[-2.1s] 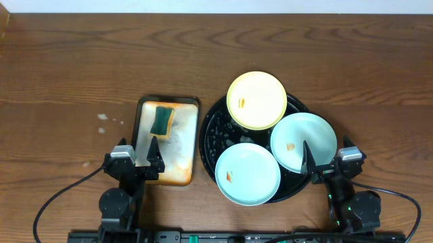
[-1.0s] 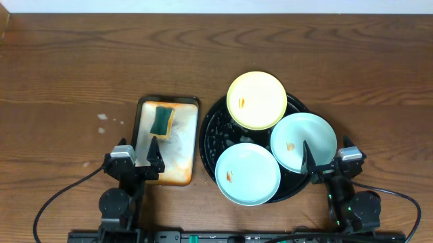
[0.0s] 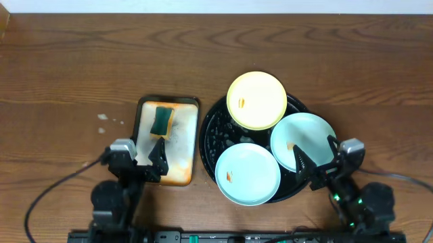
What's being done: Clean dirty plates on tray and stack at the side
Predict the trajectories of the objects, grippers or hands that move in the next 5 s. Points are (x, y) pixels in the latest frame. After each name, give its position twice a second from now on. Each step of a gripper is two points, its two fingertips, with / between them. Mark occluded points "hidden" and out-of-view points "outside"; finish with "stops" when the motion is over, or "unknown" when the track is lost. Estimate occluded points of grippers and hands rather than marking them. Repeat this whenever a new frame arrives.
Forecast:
yellow-green sponge: (162, 122) (162, 122) (162, 122) (162, 123) (162, 125) (161, 128) (161, 131) (161, 135) (161, 137) (162, 141) (163, 142)
robot's left gripper: (134, 138)/(161, 138) (133, 122)/(161, 116) (140, 126)/(167, 120) (149, 124)/(167, 123) (161, 130)/(162, 130) (149, 126)/(162, 126) (156, 130)/(167, 130) (155, 134)/(164, 134) (155, 123)/(170, 122) (160, 131)/(166, 130) (152, 143)/(167, 142)
robot's right gripper: (295, 146)/(326, 137) (286, 112)/(317, 110) (282, 106)/(312, 107) (283, 106)/(314, 107) (283, 108)/(314, 109) stops

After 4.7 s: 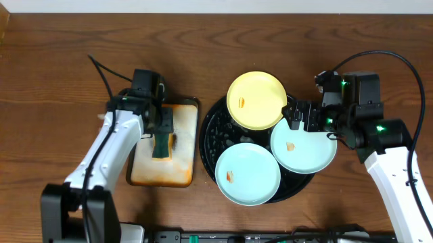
yellow-green sponge: (163, 144) (164, 141) (164, 138) (166, 131) (167, 131) (168, 131) (168, 132) (169, 136) (170, 135) (170, 130) (195, 107)
robot's left gripper: (151, 125)/(168, 124) (159, 149)/(164, 148) (162, 137)/(164, 137) (158, 134)/(170, 133) (166, 134)/(167, 134) (157, 136)/(173, 133) (163, 133)/(171, 132) (167, 136)/(169, 136) (169, 132)/(170, 132) (169, 140)/(170, 139) (179, 97)/(180, 97)
robot's right gripper: (283, 110)/(314, 111) (283, 110)/(314, 111) (283, 110)/(314, 111) (283, 110)/(314, 111) (283, 110)/(314, 111) (283, 109)/(314, 110) (283, 109)/(314, 110) (283, 109)/(314, 110) (283, 109)/(314, 110) (283, 104)/(314, 104) (282, 88)/(308, 88)

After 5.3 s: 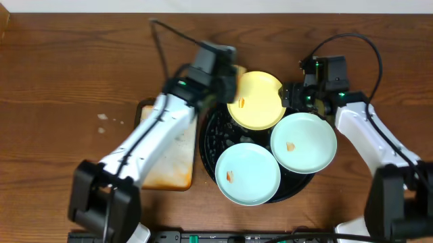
yellow-green sponge: (233, 81) (244, 91) (246, 97) (248, 103) (247, 104) (243, 101) (217, 111) (179, 128) stops
robot's left gripper: (230, 83)/(231, 84) (244, 91)/(245, 91) (244, 91)/(246, 91) (250, 99)/(251, 99) (241, 101)/(242, 101) (228, 97)/(230, 97) (207, 96)/(210, 96) (160, 114)/(162, 113) (160, 119)/(166, 118) (125, 116)/(142, 111) (121, 120)/(140, 114)
robot's right gripper: (280, 91)/(303, 92) (284, 96)/(292, 96) (282, 100)/(287, 100) (283, 100)/(285, 100) (282, 100)/(283, 100) (281, 101)/(281, 101) (283, 100)/(283, 100) (293, 87)/(293, 87) (284, 85)/(284, 85) (279, 88)/(279, 88) (278, 89)/(278, 89)

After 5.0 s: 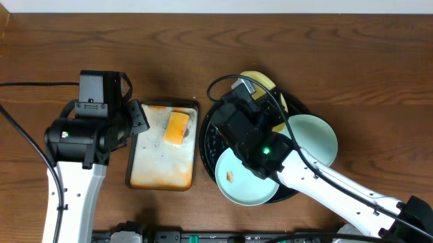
yellow plate: (261, 102) (261, 102) (261, 101) (256, 103) (275, 104) (342, 106) (376, 124) (382, 131) stops
robot's left gripper: (122, 120)/(140, 114) (120, 122)/(141, 114) (119, 124)/(142, 115) (119, 124)/(143, 115) (119, 122)/(143, 113) (120, 123)/(143, 114) (120, 125)/(144, 117) (123, 124)/(147, 116) (155, 119)/(174, 119) (169, 131)/(179, 132) (172, 130)/(173, 130)
robot's right gripper: (277, 90)/(277, 90) (278, 89)/(278, 89) (278, 89)/(278, 89) (274, 94)/(274, 94) (303, 97)/(303, 97) (378, 114)/(378, 114) (412, 145)/(413, 146) (369, 109)/(378, 119) (290, 126)/(303, 126) (293, 127)/(308, 128) (297, 127)/(313, 129)

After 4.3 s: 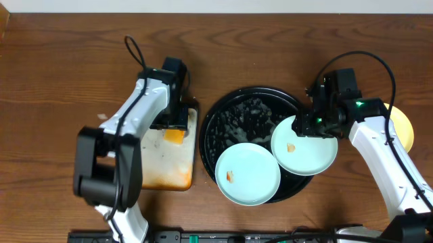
yellow-green sponge: (177, 128) (174, 127) (172, 125) (169, 124) (204, 114) (269, 122) (289, 137) (293, 139) (290, 144) (294, 147) (296, 148)
robot's left gripper: (162, 128)/(180, 129) (174, 129)/(176, 129) (163, 122)/(164, 122) (167, 124)/(168, 124) (204, 112)/(205, 112) (268, 122)/(270, 122) (293, 143)/(295, 144) (293, 141)/(294, 141) (292, 142)/(293, 142) (301, 148)/(302, 148) (297, 152)/(298, 153)
robot's right gripper: (293, 126)/(308, 128) (294, 127)/(309, 128) (310, 126)/(330, 130) (325, 141)/(332, 143) (326, 137)/(330, 139) (323, 139)/(328, 141) (321, 142)/(325, 143) (321, 139)/(326, 141) (325, 135)/(334, 140) (325, 138)/(334, 142) (326, 139)/(335, 143)

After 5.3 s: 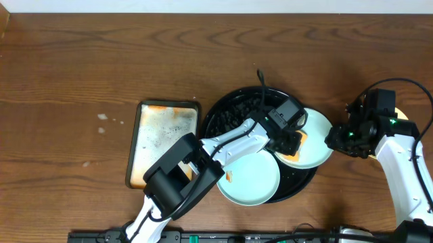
yellow-green sponge: (294, 145) (290, 138) (287, 132) (287, 134) (283, 132) (266, 124) (252, 122) (209, 113) (166, 119) (156, 130) (157, 133)
pale green plate: (301, 138) (292, 127) (286, 118) (288, 120) (287, 120) (285, 121) (285, 124) (291, 114) (285, 110) (281, 115) (286, 117)
robot's left gripper: (291, 146)/(292, 147) (280, 134)/(281, 135) (279, 134)/(280, 134) (280, 137)/(281, 138) (278, 137)/(279, 137) (259, 126)/(260, 127) (250, 124)/(252, 124) (204, 108)/(206, 108) (164, 122)/(165, 122) (152, 131)/(153, 131) (153, 133)/(155, 133)
robot's right gripper: (326, 140)/(335, 144) (327, 124)/(336, 127) (316, 115)/(324, 115) (311, 118)/(317, 118) (315, 120)/(315, 120) (313, 124)/(313, 124) (313, 127)/(313, 127) (325, 110)/(325, 110) (317, 104)/(317, 104) (311, 102)/(311, 102) (300, 104)/(300, 104)

